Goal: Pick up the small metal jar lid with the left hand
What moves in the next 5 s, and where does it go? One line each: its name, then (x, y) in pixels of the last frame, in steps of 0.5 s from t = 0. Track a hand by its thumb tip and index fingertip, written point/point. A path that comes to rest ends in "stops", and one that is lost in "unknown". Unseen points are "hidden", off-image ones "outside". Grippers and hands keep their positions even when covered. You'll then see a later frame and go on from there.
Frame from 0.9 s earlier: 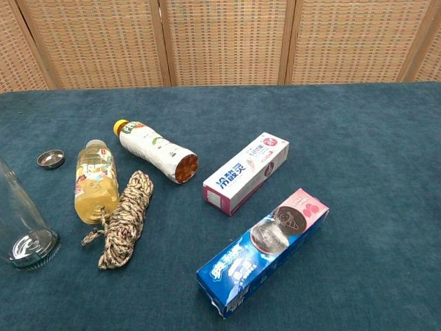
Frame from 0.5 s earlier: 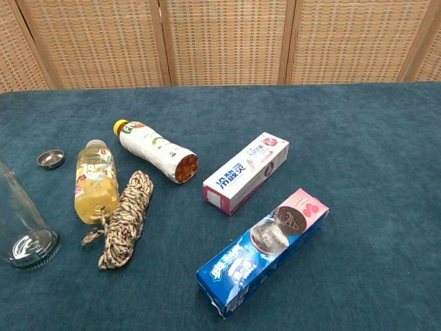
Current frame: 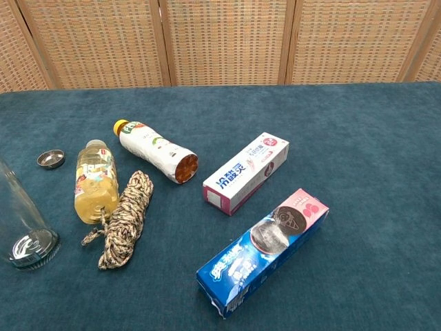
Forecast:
left robot hand: outside outside outside outside outside (5, 146)/(17, 134) (27, 152)/(35, 144) (40, 153)/(48, 145) (44, 156)/(50, 150) (44, 158)/(46, 154) (45, 153)/(45, 148)

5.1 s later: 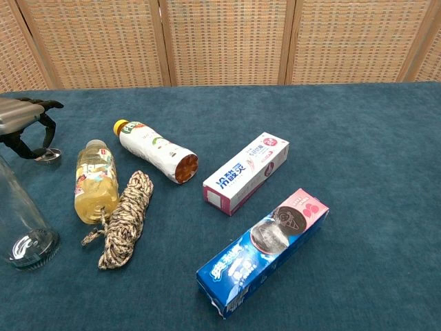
small metal jar lid: (48, 156) (32, 138) (0, 97) hidden hidden hidden hidden hidden hidden hidden hidden
left robot hand: (45, 151)/(45, 147) (28, 133)/(28, 129) outside outside outside outside outside outside outside outside outside

